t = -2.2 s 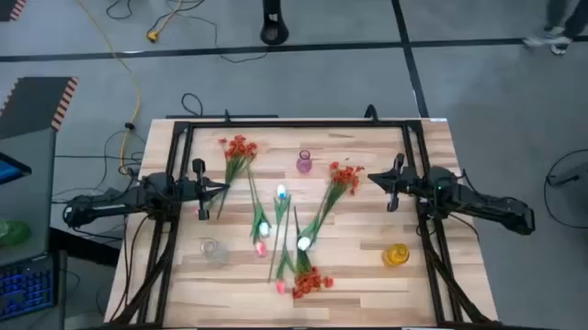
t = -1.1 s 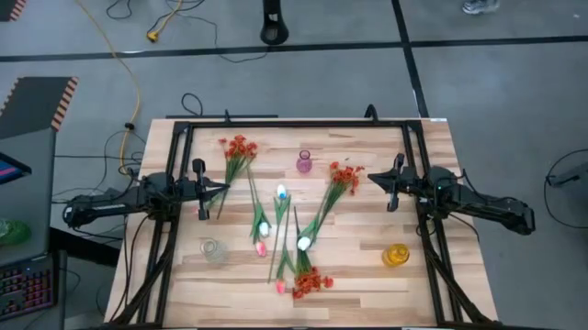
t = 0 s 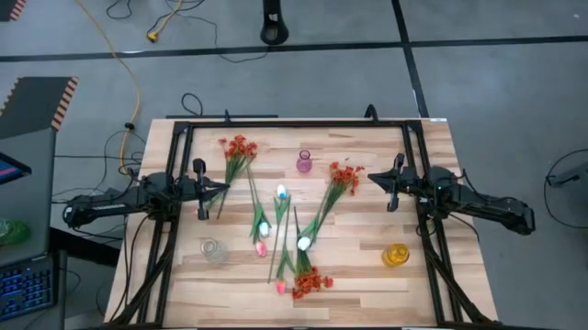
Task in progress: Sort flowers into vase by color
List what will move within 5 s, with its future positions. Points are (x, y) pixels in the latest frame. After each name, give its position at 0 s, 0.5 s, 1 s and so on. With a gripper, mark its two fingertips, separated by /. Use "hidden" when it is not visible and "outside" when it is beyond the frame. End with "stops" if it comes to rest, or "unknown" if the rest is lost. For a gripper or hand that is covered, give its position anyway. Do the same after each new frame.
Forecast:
white tulip: (259, 210) (259, 210) (259, 210) (259, 210) (259, 210) (259, 210) (259, 210) (259, 210) (261, 205) (268, 199) (285, 183)
red flower bunch: (235, 163) (235, 163) (235, 163) (235, 163) (235, 163) (235, 163) (235, 163) (235, 163) (232, 164) (216, 169) (216, 169)
robot's left gripper: (230, 187)/(230, 187) (227, 176)/(227, 177) (228, 162)/(231, 170) (248, 166)/(250, 175) (259, 183)/(256, 190) (257, 192)/(253, 199) (258, 192)/(254, 199) (259, 196)/(255, 202) (258, 198)/(258, 199) (263, 196)/(263, 196) (289, 187)/(289, 187)

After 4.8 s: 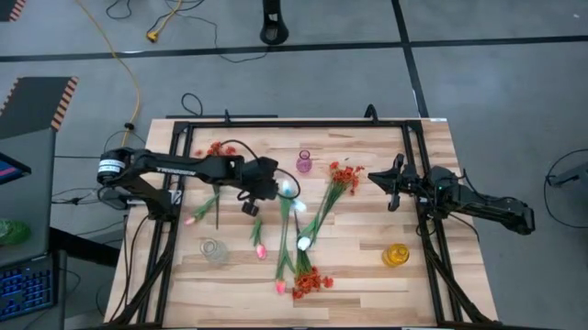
white tulip: (275, 192) (300, 168) (302, 134) (302, 118) (307, 120) (309, 125) (311, 126) (314, 126) stops
robot's left gripper: (275, 192)/(275, 192) (306, 165)/(306, 165) (305, 130)/(305, 130) (304, 120)/(304, 120) (309, 121)/(309, 121) (309, 127)/(309, 127) (306, 125)/(308, 128) (298, 131)/(302, 138) (283, 164)/(286, 170) (284, 196)/(289, 202) (281, 209)/(286, 214)

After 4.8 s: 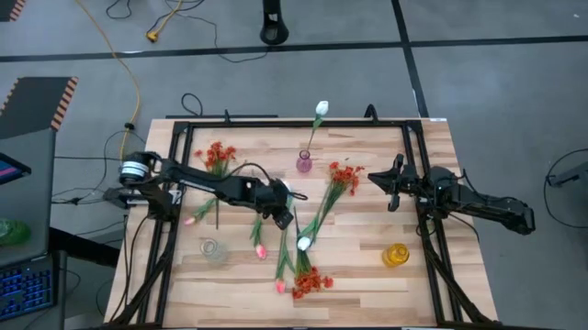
white tulip with blue tint: (285, 215) (285, 215) (285, 215) (280, 214) (294, 188) (305, 157) (303, 121) (305, 118) (308, 116) (309, 117) (310, 121)
robot's left gripper: (283, 207)/(288, 212) (282, 210)/(288, 215) (283, 210)/(287, 213) (285, 211)/(285, 211) (291, 198)/(291, 198) (308, 155)/(308, 155) (301, 119)/(301, 119) (307, 113)/(307, 113) (308, 116)/(308, 116) (309, 116)/(309, 116) (310, 122)/(310, 122)

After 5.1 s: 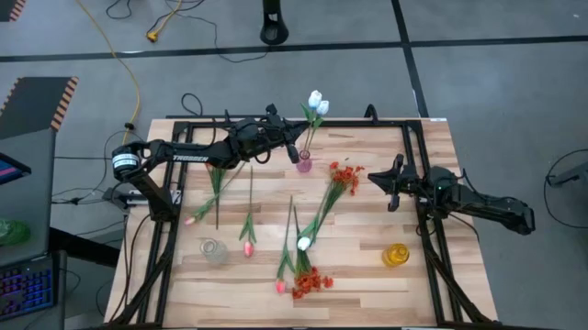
robot's left gripper: (310, 123)/(310, 123) (306, 122)/(309, 126) (287, 133)/(292, 144) (281, 160)/(283, 171) (282, 171)/(283, 183) (279, 174)/(280, 185) (278, 174)/(279, 186) stops
robot's right gripper: (368, 178)/(368, 175) (368, 178)/(368, 175) (370, 174)/(371, 172) (376, 166)/(376, 163) (373, 157)/(372, 154) (353, 174)/(352, 163) (339, 199)/(343, 194) (332, 207)/(341, 206) (326, 204)/(336, 205) (325, 199)/(335, 201) (329, 196)/(332, 196)

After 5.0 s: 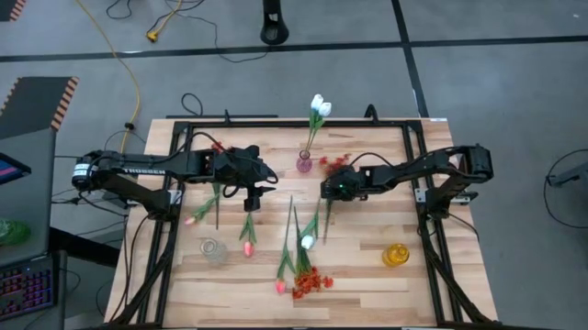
red flower bunch: (334, 187) (331, 184) (345, 176) (352, 165) (365, 177) (381, 193) (397, 210) (396, 226) (395, 242) stops
robot's right gripper: (329, 196)/(332, 196) (331, 195)/(332, 195) (348, 188)/(349, 188) (356, 180)/(356, 180) (367, 186)/(368, 185) (383, 205)/(383, 203) (400, 228)/(399, 226) (398, 245)/(397, 243) stops

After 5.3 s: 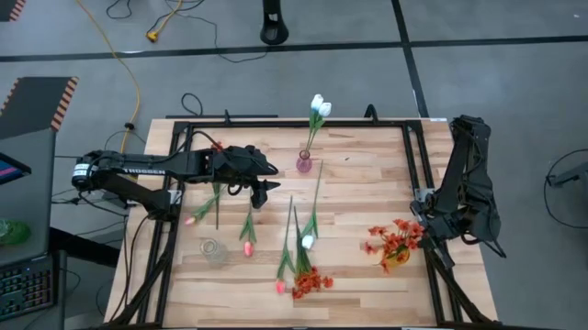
red flower bunch: (395, 243) (395, 244) (398, 247) (404, 248) (404, 254) stops
robot's left gripper: (277, 174)/(280, 184) (277, 174)/(280, 184) (277, 174)/(280, 184) (277, 174)/(280, 184) (277, 174)/(280, 184) (279, 183)/(280, 195) (265, 196)/(263, 207) (253, 196)/(248, 206) (253, 202)/(246, 210) (249, 206)/(245, 210) (247, 208)/(247, 208)
robot's right gripper: (401, 248)/(400, 246) (402, 249)/(400, 245) (408, 252)/(401, 241) (415, 229)/(409, 219) (406, 182)/(405, 173) (400, 178)/(401, 169) (376, 177)/(379, 169) (361, 176)/(365, 168) (353, 175)/(357, 168) (350, 178)/(354, 170) (344, 180)/(347, 172)

